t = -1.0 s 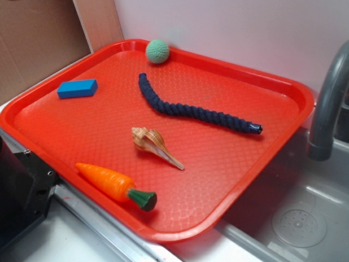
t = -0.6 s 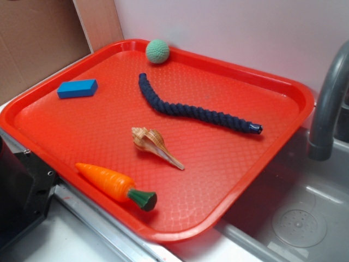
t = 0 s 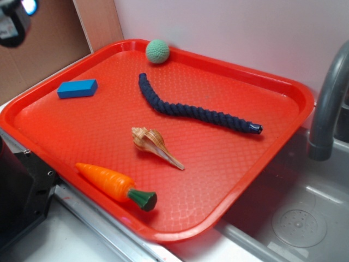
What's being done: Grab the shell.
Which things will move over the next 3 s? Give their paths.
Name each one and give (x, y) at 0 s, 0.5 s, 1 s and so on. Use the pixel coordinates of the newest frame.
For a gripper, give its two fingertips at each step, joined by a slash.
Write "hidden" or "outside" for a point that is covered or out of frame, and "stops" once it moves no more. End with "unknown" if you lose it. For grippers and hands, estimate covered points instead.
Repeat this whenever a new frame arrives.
tan spiral seashell: (153, 145) (153, 145) (153, 145) (153, 145) (155, 146) (134, 104) (116, 56)
robot's right gripper: (36, 15)/(31, 37) (98, 45)/(77, 75) (136, 92)/(113, 125) (160, 131)/(137, 163) (159, 139)/(144, 161) (131, 104)/(124, 125) (76, 39)/(87, 52)

